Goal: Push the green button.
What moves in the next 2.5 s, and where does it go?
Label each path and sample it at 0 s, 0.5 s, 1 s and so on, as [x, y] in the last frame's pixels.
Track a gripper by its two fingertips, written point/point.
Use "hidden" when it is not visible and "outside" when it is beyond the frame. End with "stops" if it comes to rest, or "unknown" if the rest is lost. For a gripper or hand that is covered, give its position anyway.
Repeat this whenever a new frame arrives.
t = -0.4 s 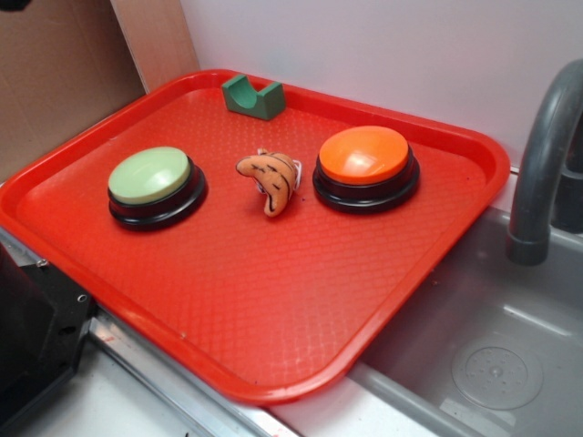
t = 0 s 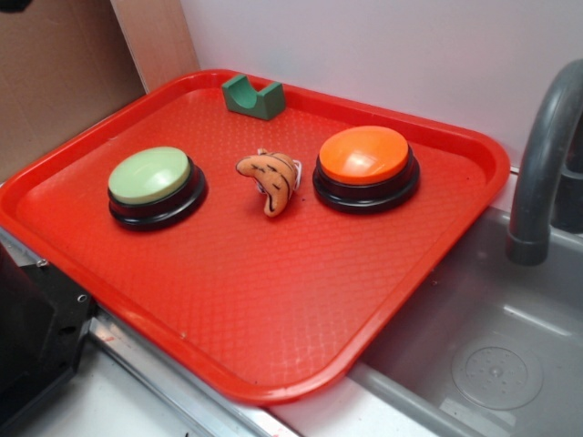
robot's right gripper: outside/[23, 6] [117, 78]/[149, 107] [134, 142]/[163, 174] [139, 151]/[166, 182] [115, 129]/[145, 161] [109, 94]/[142, 126]

